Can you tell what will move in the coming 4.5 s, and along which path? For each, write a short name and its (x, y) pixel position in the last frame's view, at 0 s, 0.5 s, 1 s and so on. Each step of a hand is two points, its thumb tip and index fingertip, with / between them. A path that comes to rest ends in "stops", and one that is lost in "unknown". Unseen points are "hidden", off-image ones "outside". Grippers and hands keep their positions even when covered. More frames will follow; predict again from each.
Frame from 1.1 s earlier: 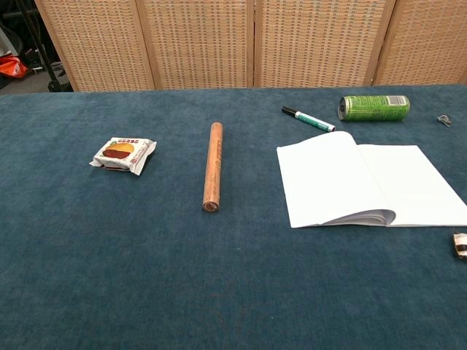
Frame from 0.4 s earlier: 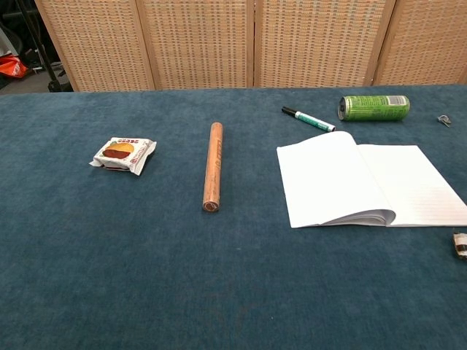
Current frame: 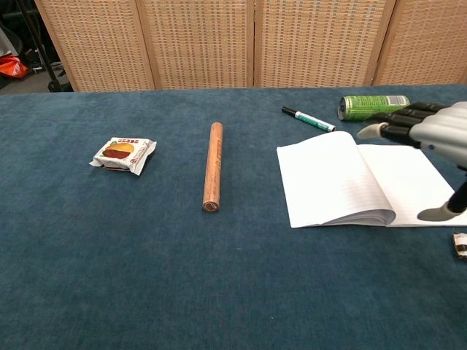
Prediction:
white and yellow notebook: (369, 184) (369, 184) (369, 184) (370, 182) (371, 181) (373, 175) (378, 166) (388, 155) (403, 152) (420, 160)
right robot hand: (420, 216)/(359, 135) (358, 226)/(305, 156) (349, 230)/(299, 164) (350, 230)/(300, 164) (347, 228)/(306, 171) (346, 202)/(315, 168) (349, 169)/(322, 156) (371, 149)/(353, 135) (410, 147)/(410, 135) (453, 154)/(457, 159)

